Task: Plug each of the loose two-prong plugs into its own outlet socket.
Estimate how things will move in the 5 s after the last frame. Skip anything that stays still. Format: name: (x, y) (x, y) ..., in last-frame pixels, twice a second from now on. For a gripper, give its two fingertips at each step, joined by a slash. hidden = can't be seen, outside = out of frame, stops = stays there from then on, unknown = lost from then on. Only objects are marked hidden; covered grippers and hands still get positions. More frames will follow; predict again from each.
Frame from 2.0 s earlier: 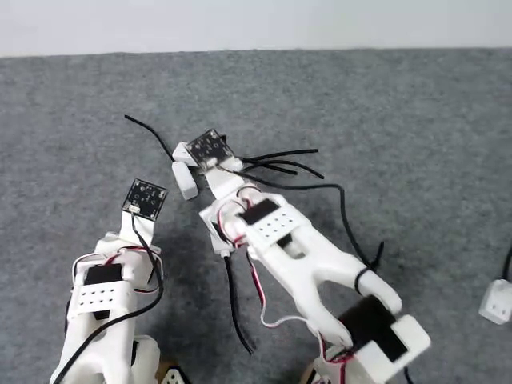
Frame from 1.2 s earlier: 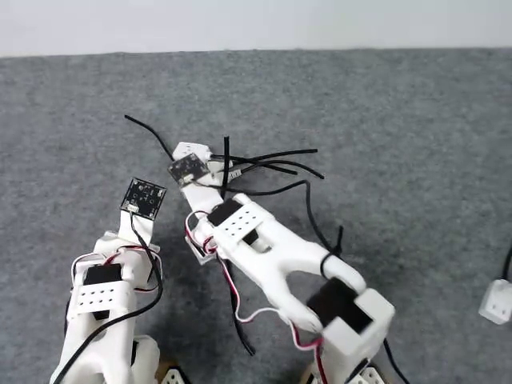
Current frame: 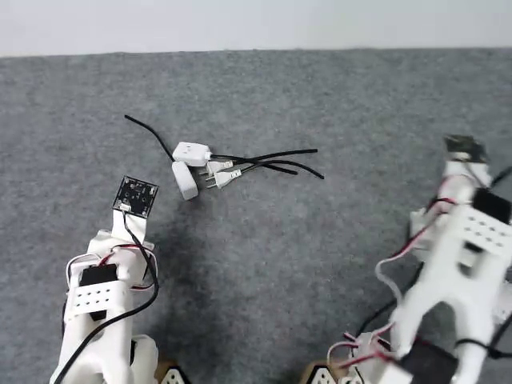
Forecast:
white outlet socket with black cord: (185, 180) (185, 180) (185, 180) (185, 180) hidden (187, 179) (187, 179) hidden hidden hidden (158, 192)
left gripper: (125, 264)/(145, 269) (125, 263)/(146, 267) (140, 249)/(161, 251) (163, 205)/(189, 206) (170, 189)/(198, 190) (157, 188)/(182, 189) (160, 184)/(185, 183) (193, 186)/(220, 185) (173, 190)/(202, 190) (158, 198)/(186, 190) (158, 197)/(186, 183)
right gripper: (428, 240)/(450, 248) (469, 255)/(488, 268) (428, 259)/(453, 267) (338, 256)/(359, 253) (334, 255)/(354, 252) stops

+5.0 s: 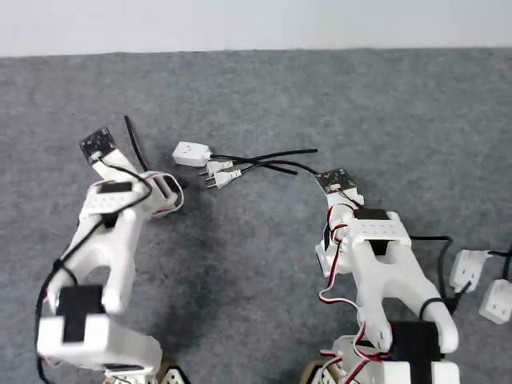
white outlet socket with black cord: (158, 192) (158, 198) (178, 237) (185, 248) (192, 259) stops
white two-prong plug with black cord: (226, 178) (226, 178) (226, 178) (226, 178) (226, 178) (226, 178) (224, 179) (223, 181) (222, 182) (222, 182) (227, 192)
left gripper: (158, 197)/(186, 183) (149, 200)/(173, 195) (166, 235)/(193, 232) (167, 238)/(194, 233) (168, 240)/(196, 234) (125, 231)/(148, 217) (114, 227)/(136, 212) (112, 226)/(133, 210) stops
right gripper: (330, 256)/(350, 251) (330, 256)/(350, 251) (330, 256)/(350, 251) (328, 252)/(348, 250) (326, 249)/(347, 248) (266, 186)/(286, 191) (245, 173)/(263, 180) (233, 171)/(250, 179) (226, 171)/(242, 179) (226, 171)/(241, 180) (229, 179)/(243, 185)

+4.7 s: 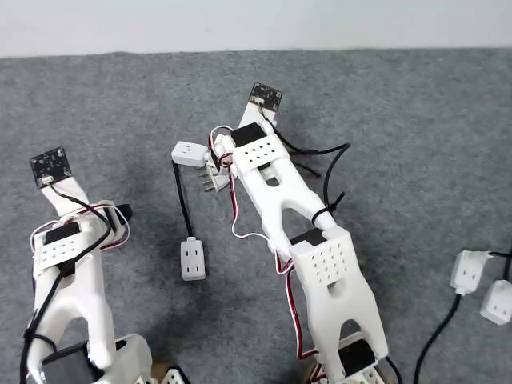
white two-prong plug with black cord: (222, 182) (231, 198) (245, 217) (270, 238) (266, 239) (250, 244) (247, 245) (247, 245) (240, 232) hidden hidden
left gripper: (110, 226)/(131, 210) (110, 226)/(131, 210) (110, 226)/(131, 210) (110, 226)/(131, 210) (110, 226)/(131, 210) (110, 226)/(132, 210) (110, 226)/(132, 210) (110, 226)/(132, 210) (114, 228)/(136, 216) (109, 238)/(132, 241) (124, 259)/(138, 276)
right gripper: (226, 171)/(240, 180) (232, 185)/(244, 189) (241, 200)/(252, 199) (257, 215)/(271, 212) (260, 222)/(275, 222) (245, 238)/(262, 238) (242, 238)/(258, 238) (242, 234)/(257, 234) (233, 223)/(248, 222) (217, 238)/(230, 232) (206, 253)/(217, 247)

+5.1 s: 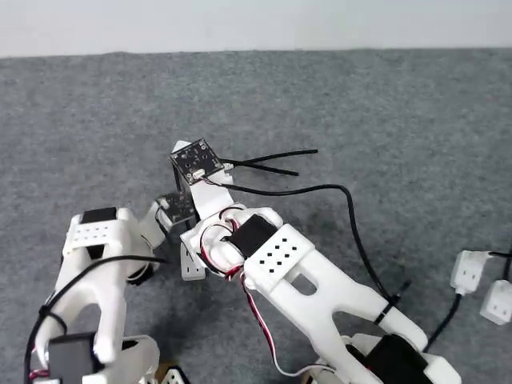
white outlet socket with black cord: (192, 259) (192, 259) (192, 259) (193, 260) (192, 261) (192, 261) (194, 262) (195, 263) (192, 265) (186, 269) (179, 272)
left gripper: (128, 264)/(139, 283) (118, 259)/(134, 273) (111, 254)/(130, 266) (111, 254)/(130, 266) (111, 254)/(130, 266) (111, 254)/(130, 266) (111, 254)/(130, 266) (111, 254)/(130, 266) (105, 254)/(125, 261) (93, 253)/(115, 254) (82, 252)/(106, 247)
right gripper: (204, 256)/(215, 250) (199, 255)/(210, 250) (194, 254)/(206, 250) (193, 254)/(205, 250) (192, 258)/(204, 252) (192, 258)/(205, 251) (190, 260)/(206, 252) (188, 263)/(207, 253) (184, 265)/(204, 254) (177, 267)/(198, 257) (171, 270)/(192, 259)

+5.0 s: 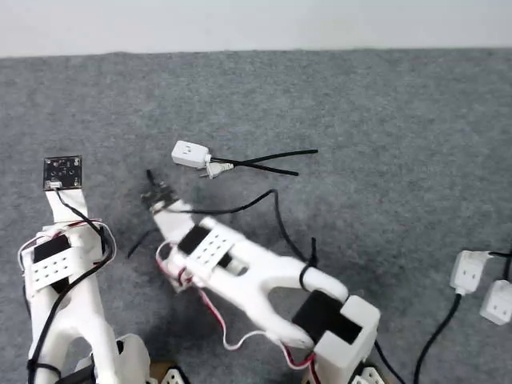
white outlet socket with black cord: (191, 154) (191, 154) (191, 154) (191, 154) (191, 155) (191, 155) (191, 161) (191, 165) (188, 186) (181, 211) (176, 219)
white two-prong plug with black cord: (218, 169) (218, 169) (218, 169) (218, 169) (218, 169) (218, 169) (214, 183) (211, 195) stops
left gripper: (82, 252)/(106, 247) (89, 250)/(113, 246) (96, 249)/(120, 244) (102, 247)/(127, 242) (140, 198)/(162, 191) (177, 149)/(197, 139) (179, 159)/(200, 148) (181, 165)/(204, 155) (178, 183)/(204, 184) (168, 204)/(199, 209) (163, 214)/(201, 218)
right gripper: (171, 270)/(192, 259) (259, 268)/(279, 265) (347, 266)/(367, 270) (434, 265)/(454, 275) (410, 262)/(431, 271) (385, 258)/(408, 266) (379, 267)/(403, 274) (374, 274)/(399, 280) stops

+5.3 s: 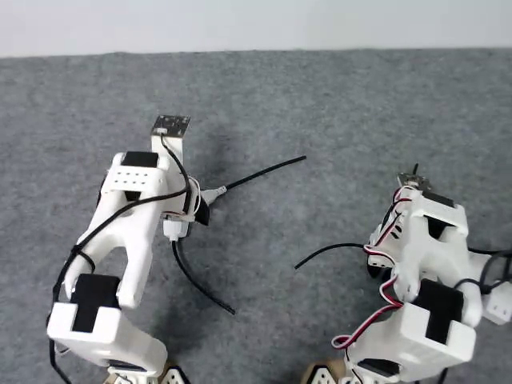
white outlet socket with black cord: (176, 221) (179, 224) (173, 223) (170, 226) (170, 230) (178, 230) (198, 226) (218, 221) (219, 224) hidden (222, 220)
left gripper: (165, 218)/(206, 223) (169, 222)/(207, 229) (155, 212)/(185, 210) (152, 216)/(178, 209) (156, 227)/(181, 220) (166, 232)/(191, 225) (184, 229)/(213, 223) (202, 225)/(236, 220) (205, 226)/(233, 225) (214, 221)/(244, 221) (211, 216)/(242, 220)

